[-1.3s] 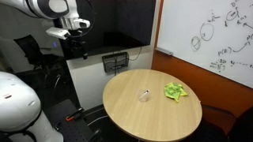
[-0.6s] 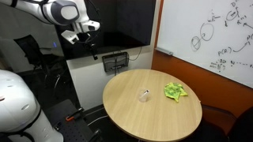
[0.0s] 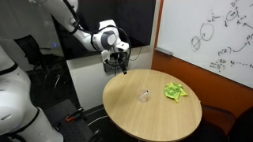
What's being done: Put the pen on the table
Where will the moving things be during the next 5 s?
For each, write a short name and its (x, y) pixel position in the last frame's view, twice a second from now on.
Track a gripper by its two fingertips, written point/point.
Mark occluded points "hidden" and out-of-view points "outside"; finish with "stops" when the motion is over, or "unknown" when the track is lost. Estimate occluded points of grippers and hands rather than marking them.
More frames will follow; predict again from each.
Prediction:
gripper: (126, 73)/(123, 67) (131, 79)/(129, 73) (135, 83)/(134, 77) (135, 83)/(135, 77) (139, 88)/(139, 82) (141, 89)/(141, 85) (143, 91)/(143, 87) (145, 92)/(145, 89) (146, 94)/(145, 91) (147, 94)/(147, 93) (149, 89)/(149, 88)

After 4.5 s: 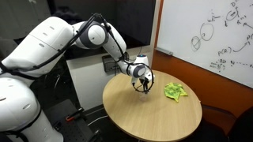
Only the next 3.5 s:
white pen with black cap: (144, 94) (146, 92) (149, 89) (143, 94) (137, 99) (135, 102) (137, 105) (137, 106)
gripper: (147, 94)/(147, 93) (149, 90)/(148, 89) (152, 87)/(152, 86) (151, 92)/(151, 91) (139, 98)/(139, 97) (138, 103)/(138, 102) (141, 106)/(142, 103) (149, 100)/(150, 93)

